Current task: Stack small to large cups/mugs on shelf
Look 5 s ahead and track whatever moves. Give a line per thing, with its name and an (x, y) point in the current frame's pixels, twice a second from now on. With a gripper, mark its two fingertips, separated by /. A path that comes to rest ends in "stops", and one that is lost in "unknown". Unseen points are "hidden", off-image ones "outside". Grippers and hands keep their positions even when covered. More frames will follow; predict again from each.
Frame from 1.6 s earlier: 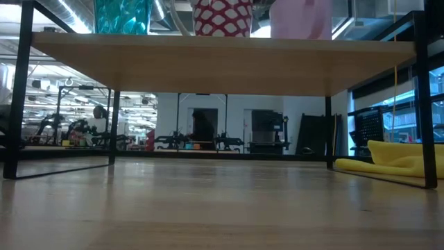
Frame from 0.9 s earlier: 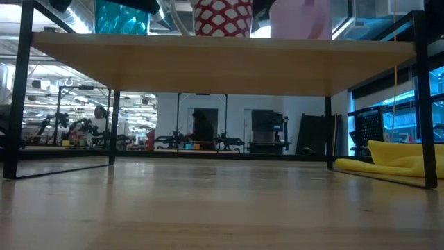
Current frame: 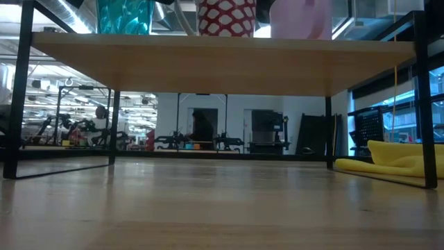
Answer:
right gripper: (254, 18)/(264, 19) (254, 18)/(264, 19) (254, 17)/(264, 18) (255, 16)/(263, 18) (253, 15)/(262, 17) (253, 15)/(262, 17) (253, 15)/(262, 17) (252, 15)/(260, 15) (250, 14)/(257, 13) (251, 14)/(258, 13) (250, 17)/(257, 17)

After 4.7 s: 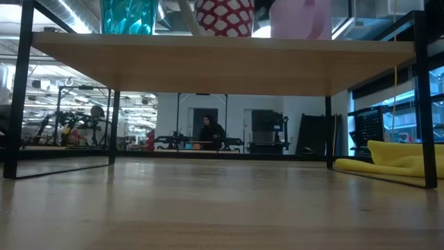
red and white patterned mug: (221, 17) (220, 17) (220, 17) (219, 17) (219, 17) (218, 17) (214, 17) (214, 17) (214, 17) (211, 17) (209, 17)
right gripper: (251, 14)/(258, 14) (249, 18)/(257, 19) (248, 23)/(255, 24) (246, 25)/(254, 26) (246, 19)/(255, 19) (245, 11)/(254, 10) (243, 6)/(254, 6) (243, 10)/(253, 11) (242, 17)/(251, 18) (239, 8)/(249, 7) (238, 7)/(247, 6)

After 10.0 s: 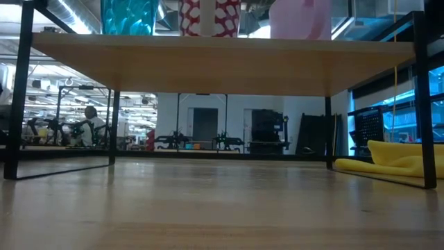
left gripper: (46, 6)/(40, 7) (60, 7)/(54, 9) (74, 8)/(68, 11) (79, 12)/(73, 15) (74, 25)/(66, 28) (68, 49)/(60, 53) (66, 64)/(59, 68) (67, 69)/(61, 74) stops

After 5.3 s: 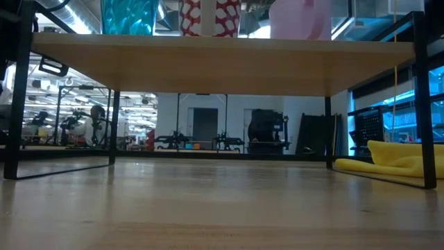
right gripper: outside outside (386, 6)/(393, 7) (379, 18)/(386, 20) (375, 38)/(381, 42) (380, 75)/(387, 77) (386, 112)/(393, 112) stops

